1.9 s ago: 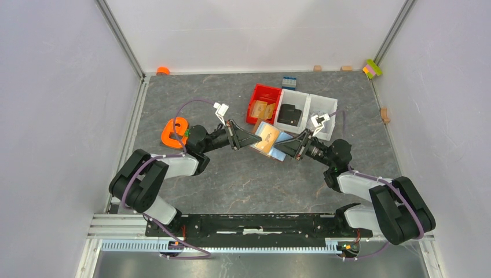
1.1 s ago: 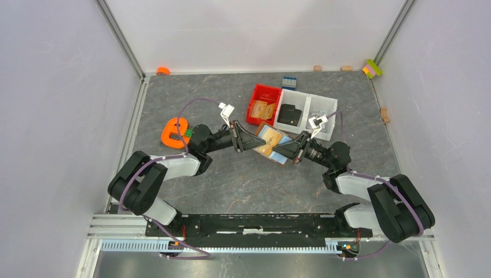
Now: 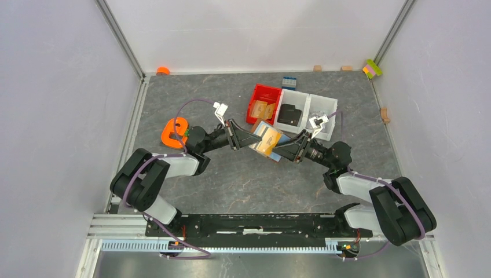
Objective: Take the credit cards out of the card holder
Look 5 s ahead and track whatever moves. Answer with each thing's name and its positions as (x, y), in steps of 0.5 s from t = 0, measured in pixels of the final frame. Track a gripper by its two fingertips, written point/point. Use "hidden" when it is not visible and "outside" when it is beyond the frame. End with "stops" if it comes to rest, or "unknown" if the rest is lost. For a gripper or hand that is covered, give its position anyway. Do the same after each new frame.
brown card holder with blue sleeves: (269, 141) (269, 142) (261, 139) (250, 135) (241, 135) (234, 134) (229, 133) (226, 132) (228, 132) (235, 134) (252, 143)
gold credit card: (269, 142) (270, 143) (270, 144) (271, 143) (274, 140) (272, 130) (265, 115) (260, 106) stops
robot's left gripper: (262, 138)/(262, 138) (265, 139)/(265, 139) (252, 134)/(252, 135) (237, 131)/(238, 131) (233, 136)/(234, 135) (221, 130)/(222, 130) (218, 131)/(219, 131) (219, 132)/(220, 131) (219, 132)/(220, 132) (226, 132)/(227, 132) (245, 139)/(246, 139)
robot's right gripper: (273, 148)/(274, 145) (273, 146)/(273, 146) (273, 146)/(273, 146) (274, 148)/(274, 148) (278, 147)/(278, 147) (273, 125)/(273, 125) (264, 105)/(264, 105) (264, 103)/(264, 103) (264, 98)/(268, 99) (271, 121)/(281, 120) (267, 141)/(276, 138)

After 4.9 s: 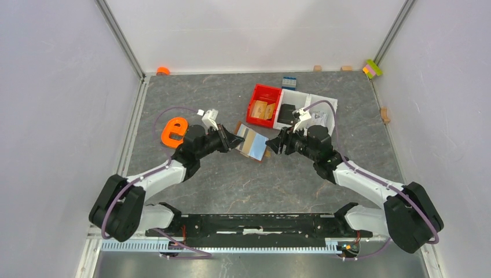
brown card holder with blue sleeves: (252, 142) (259, 149) (261, 152) stops
robot's left gripper: (243, 139)/(244, 139) (251, 143)/(252, 143) (255, 146)/(256, 146) (255, 149)/(258, 150) (257, 150)/(259, 150) (258, 149)/(260, 149) (259, 148)/(260, 148) (255, 148)/(256, 148) stops
robot's right gripper: (267, 142)/(277, 138) (265, 157)/(265, 157) (261, 154)/(261, 154) (260, 155)/(260, 155) (261, 156)/(261, 156) (261, 155)/(261, 155) (261, 155)/(261, 155) (261, 154)/(265, 153) (268, 153)/(278, 152) (268, 148)/(280, 147) (264, 152)/(266, 151)

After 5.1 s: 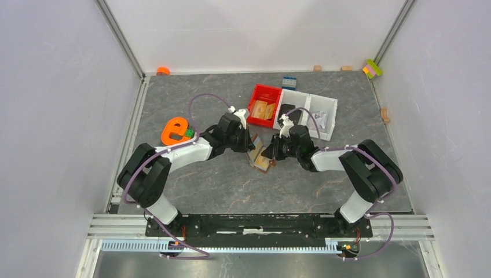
brown card holder with blue sleeves: (261, 154) (260, 154) (257, 151) (254, 139) (257, 136) (258, 138) stops
gold credit card: (263, 160) (263, 160) (261, 156) (261, 141) (265, 137) (266, 139) (267, 141) (266, 142) stops
robot's left gripper: (253, 148)/(254, 148) (254, 151)/(259, 151) (251, 151)/(251, 151) (248, 139)/(248, 139) (251, 135)/(251, 135) (249, 136)/(252, 136) (233, 131)/(240, 131) (255, 142)/(258, 143) (257, 142)/(260, 143) (258, 139)/(258, 139) (258, 139)/(258, 139)
robot's right gripper: (262, 153)/(264, 153) (261, 155)/(262, 155) (262, 149)/(273, 147) (263, 148)/(276, 144) (264, 146)/(270, 142) (269, 144)/(269, 144) (270, 146)/(270, 146) (268, 147)/(268, 147) (265, 146)/(265, 146) (265, 146)/(265, 146) (268, 142)/(269, 141)

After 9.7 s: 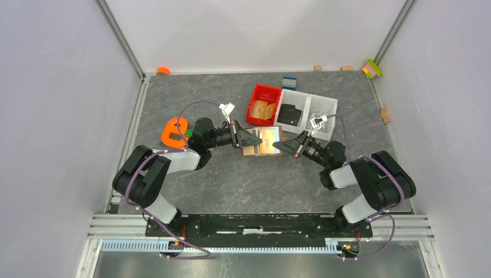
brown card holder with blue sleeves: (262, 141) (267, 142) (268, 149) stops
gold credit card: (267, 141) (259, 139) (252, 138) (253, 136) (259, 135) (262, 138) (262, 137) (261, 126) (261, 116) (260, 109) (260, 109)
robot's left gripper: (262, 140)/(262, 140) (255, 136)/(255, 136) (246, 136)/(246, 136) (247, 135)/(247, 135) (253, 134)/(253, 134) (256, 137)/(256, 137) (257, 137)/(257, 137) (249, 137)/(253, 136) (237, 135)/(243, 134) stops
robot's right gripper: (274, 143)/(274, 143) (277, 142)/(277, 142) (278, 150)/(278, 150) (281, 142)/(290, 144) (270, 143)/(276, 141) (266, 142)/(269, 139) (266, 141)/(266, 141) (266, 139)/(266, 139) (260, 117)/(260, 117) (264, 105)/(265, 105) (271, 98)/(286, 102)

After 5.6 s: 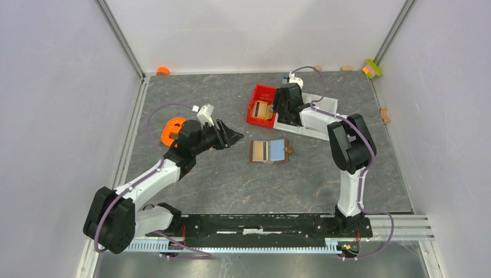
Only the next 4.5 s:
brown card holder with blue sleeves: (269, 151) (269, 153) (269, 154) (269, 154) (269, 154) (268, 153) (267, 153) (269, 149) (271, 143) (272, 139)
gold credit card: (259, 110) (239, 127) hidden hidden hidden hidden hidden hidden hidden hidden
gold credit card: (259, 110) (239, 126) (223, 136) hidden hidden hidden hidden hidden hidden (209, 134)
red bin: (264, 105) (243, 123) (225, 133) (217, 135) stops
white two-compartment bin: (306, 114) (284, 117) (263, 118) (255, 118) stops
robot's left gripper: (236, 136)/(242, 135) (231, 134)/(238, 133) (223, 131)/(231, 130) (215, 133)/(226, 131) (233, 145)/(244, 145) (241, 147)/(252, 149) (242, 149)/(253, 150) (244, 147)/(255, 150) (243, 142)/(255, 149) (253, 148)/(257, 151)
robot's right gripper: (275, 106)/(287, 109) (259, 120)/(264, 119) (225, 131)/(234, 127) (235, 130)/(249, 124) (274, 139)/(295, 135) (279, 150)/(297, 150) (273, 155)/(277, 155) (278, 149)/(278, 149) stops

